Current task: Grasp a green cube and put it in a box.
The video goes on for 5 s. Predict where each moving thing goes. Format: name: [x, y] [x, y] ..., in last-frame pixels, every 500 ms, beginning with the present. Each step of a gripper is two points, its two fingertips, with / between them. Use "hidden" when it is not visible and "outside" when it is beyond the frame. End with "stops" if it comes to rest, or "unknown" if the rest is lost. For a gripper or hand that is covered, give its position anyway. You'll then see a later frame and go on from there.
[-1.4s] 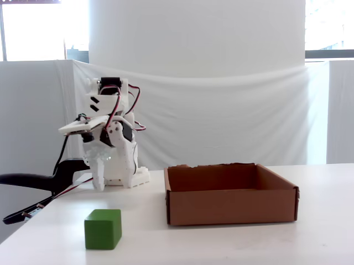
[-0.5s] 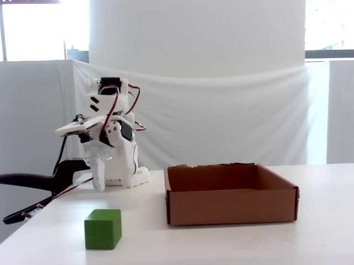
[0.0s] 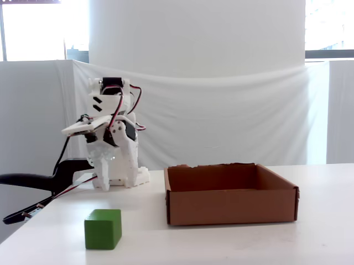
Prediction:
green cube: [103, 229] [103, 229] [103, 229] [103, 229] [103, 229] [102, 229] [100, 230] [104, 209] [164, 172] [205, 170] [197, 185]
white robot gripper: [106, 190]/[132, 187] [95, 193]/[130, 189] [84, 195]/[129, 192] [78, 207]/[127, 204] [80, 225]/[128, 224] [83, 235]/[122, 236] [82, 236]/[118, 238] [88, 216]/[122, 217] [150, 180]/[181, 178] [192, 178]/[218, 175] [186, 193]/[210, 191]

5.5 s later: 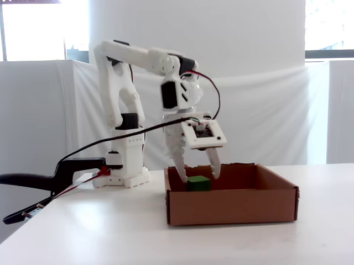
white robot gripper: [185, 182]/[216, 178] [140, 157]/[177, 150] [113, 164]/[145, 160] [104, 188]/[129, 187] [105, 191]/[128, 190] [105, 190]/[128, 189] [106, 190]/[130, 187] [107, 190]/[131, 186] stops

